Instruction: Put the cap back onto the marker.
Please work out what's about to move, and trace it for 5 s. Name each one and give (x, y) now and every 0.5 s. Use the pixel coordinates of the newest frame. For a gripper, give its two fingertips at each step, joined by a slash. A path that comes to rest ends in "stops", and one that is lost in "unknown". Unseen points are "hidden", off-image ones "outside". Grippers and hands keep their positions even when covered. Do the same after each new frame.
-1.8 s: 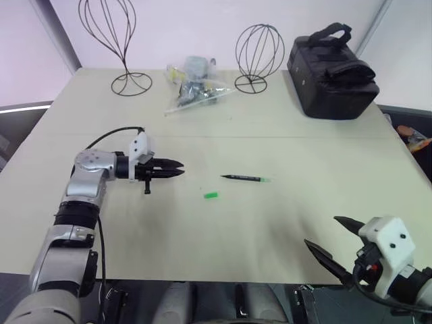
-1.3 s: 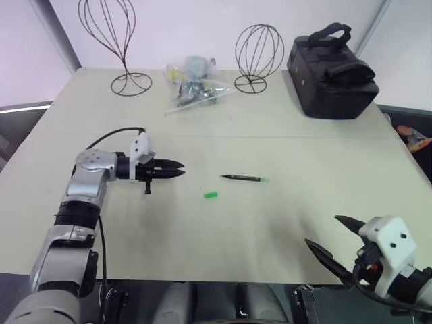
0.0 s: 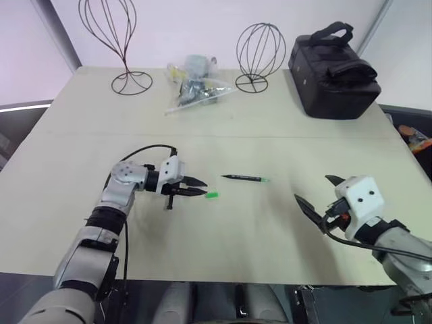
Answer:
green marker cap: (211, 195) (211, 195) (211, 195) (211, 195) (211, 194) (207, 185) (203, 168) (201, 159) (199, 158) (193, 159) (190, 159)
left gripper: (208, 186)/(208, 192) (205, 185)/(207, 205) (205, 183)/(208, 211) (208, 181)/(213, 208) (211, 185)/(214, 200) (206, 183)/(208, 188) (202, 166)/(204, 171) (201, 157)/(202, 162) (199, 156)/(200, 161) (193, 157)/(194, 162) (190, 157)/(191, 162)
right gripper: (325, 176)/(294, 194) (312, 183)/(285, 202) (297, 198)/(274, 220) (291, 200)/(269, 222) (291, 197)/(269, 220) (292, 190)/(270, 213) (284, 171)/(265, 193) (274, 163)/(259, 184) (264, 165)/(253, 186) (259, 167)/(250, 183) (256, 173)/(252, 180)

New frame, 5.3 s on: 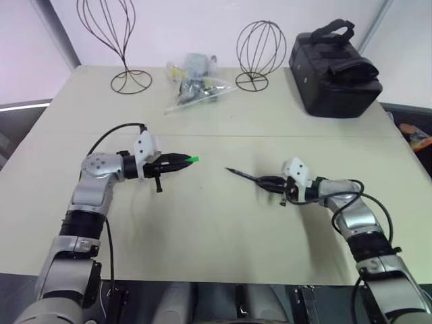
green marker cap: (192, 159) (204, 167) (212, 174) (217, 175) (217, 174) (219, 174) (219, 176) (218, 177) (218, 177) (223, 181) (278, 154)
black marker with green end: (248, 177) (256, 188) (258, 181) (254, 178) (250, 181) (249, 180) (246, 181) (244, 181) (243, 181) (247, 186) (295, 169)
left gripper: (192, 157)/(193, 162) (203, 165)/(204, 170) (213, 171)/(212, 177) (217, 172)/(217, 178) (218, 171)/(217, 177) (219, 172)/(219, 177) (220, 173)/(219, 179) (220, 174)/(218, 180) (223, 169)/(221, 181) (228, 157)/(225, 189) (213, 141)/(220, 168)
right gripper: (257, 178)/(255, 182) (268, 189)/(267, 193) (272, 182)/(271, 187) (268, 178)/(267, 184) (265, 181)/(264, 187) (264, 181)/(263, 186) (261, 180)/(259, 186) (259, 181)/(258, 186) (257, 180)/(256, 186) (261, 187)/(259, 192) (304, 175)/(301, 179)

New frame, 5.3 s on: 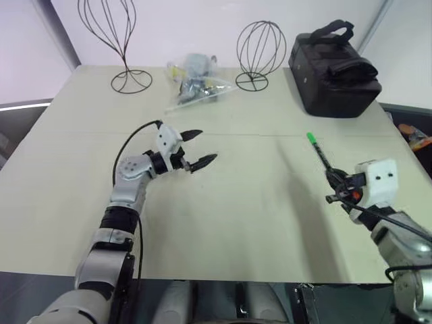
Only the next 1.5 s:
green marker cap: (311, 138) (339, 169) (327, 178) (326, 180)
black marker with green end: (323, 159) (342, 190) (332, 199) (331, 201)
left gripper: (203, 131)/(217, 155) (185, 137)/(206, 151) (185, 141)/(207, 155) (185, 143)/(208, 157)
right gripper: (331, 168)/(327, 171) (346, 200)/(341, 201) (336, 209)/(331, 210) (336, 211)/(325, 210)

